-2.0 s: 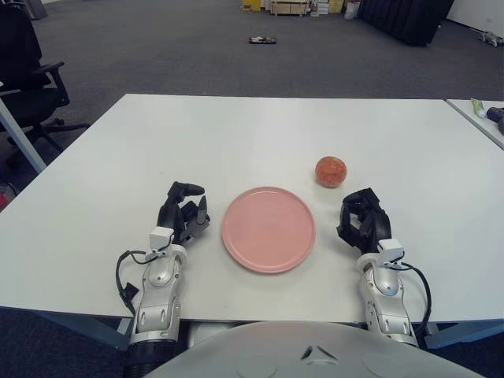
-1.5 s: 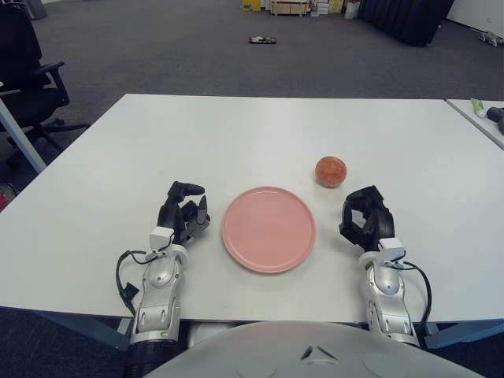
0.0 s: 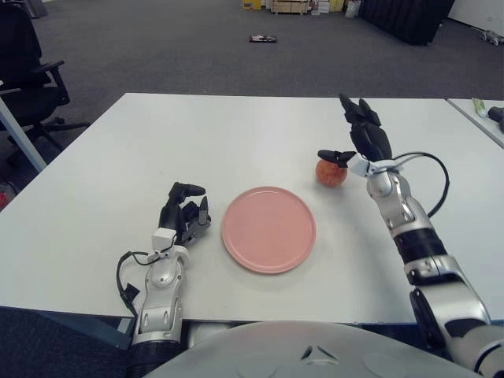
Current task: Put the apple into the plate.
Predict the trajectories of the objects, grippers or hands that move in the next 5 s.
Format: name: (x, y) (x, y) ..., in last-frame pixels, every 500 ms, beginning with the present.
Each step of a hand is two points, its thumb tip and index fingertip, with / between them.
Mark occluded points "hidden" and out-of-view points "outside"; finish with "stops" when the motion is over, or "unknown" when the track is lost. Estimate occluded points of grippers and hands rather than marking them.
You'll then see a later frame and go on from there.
right robot hand: (318, 154)/(340, 94) (313, 161)/(326, 109) (314, 165)/(326, 119) (316, 167)/(327, 130) (317, 172)/(329, 138) (317, 181)/(329, 144) (317, 184)/(328, 147) (314, 185)/(326, 150) (308, 179)/(321, 148) (306, 175)/(318, 148) (306, 174)/(318, 149)

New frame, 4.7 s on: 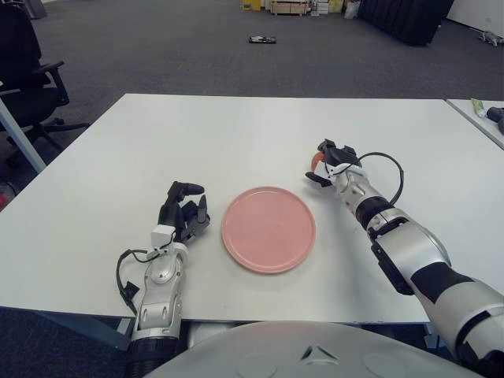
red apple: (326, 165) (327, 166) (327, 166) (328, 166) (330, 168) (332, 170) (334, 175) (329, 172) (331, 171) (334, 172) (330, 170)
right robot hand: (306, 174)/(318, 149) (307, 174)/(318, 150) (308, 174)/(318, 151) (310, 172)/(318, 151) (311, 160)/(319, 143) (312, 149)/(320, 136) (313, 135)/(322, 124) (309, 137)/(316, 123) (308, 150)/(314, 127) (311, 166)/(319, 124) (313, 175)/(325, 126)

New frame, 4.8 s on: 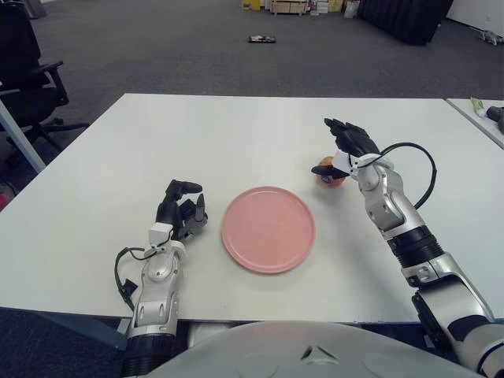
red apple: (331, 172) (328, 169) (330, 168) (330, 167) (325, 166) (315, 165) (309, 164) (302, 164) stops
right robot hand: (312, 170)/(324, 120) (313, 182)/(326, 135) (310, 180)/(326, 136) (307, 177)/(326, 137) (303, 175)/(321, 138) (292, 176)/(305, 142) (287, 178)/(297, 144) (281, 179)/(288, 149) (279, 180)/(282, 156) (279, 179)/(279, 161) (279, 170)/(280, 155)

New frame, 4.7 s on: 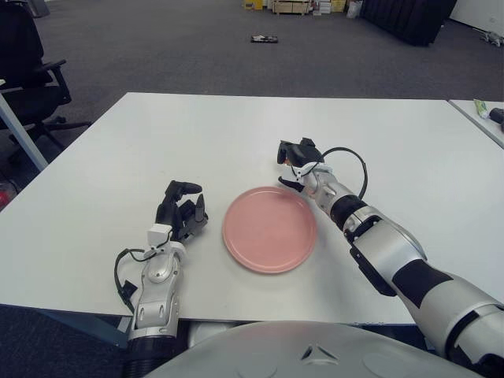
right robot hand: (279, 178)/(279, 163) (279, 165)/(280, 150) (279, 152)/(281, 137) (281, 151)/(282, 134) (282, 159)/(282, 136) (284, 166)/(282, 139) (287, 173)/(286, 129) (289, 181)/(290, 129) (286, 186)/(290, 138) (280, 183)/(286, 139) (276, 182)/(280, 144)

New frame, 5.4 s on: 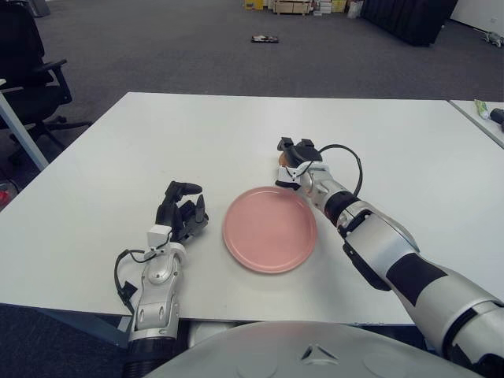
right robot hand: (276, 183)/(278, 149) (278, 180)/(280, 156) (283, 179)/(284, 161) (285, 176)/(285, 159) (285, 159)/(287, 143) (286, 137)/(290, 124) (281, 119)/(284, 104) (281, 126)/(282, 109) (286, 150)/(284, 124) (291, 162)/(294, 113) (297, 169)/(300, 120)

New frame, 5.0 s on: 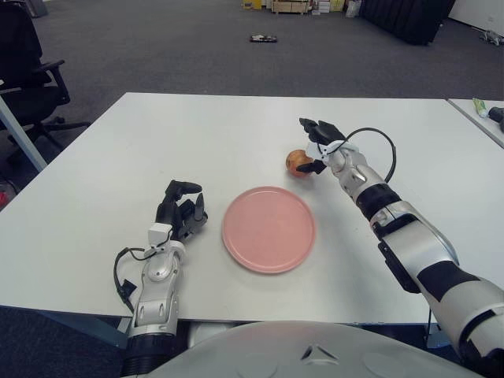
red apple: (300, 164) (299, 163) (296, 163) (290, 163) (288, 164) hidden (295, 161) (296, 162) (302, 162) stops
right robot hand: (297, 169)/(300, 120) (296, 180)/(299, 132) (289, 185)/(292, 139) (278, 183)/(278, 141) (275, 180)/(270, 143) (274, 171)/(269, 144) (279, 167)/(274, 145) (283, 161)/(279, 145) (287, 163)/(288, 137) (291, 172)/(295, 135) (292, 176)/(297, 136)

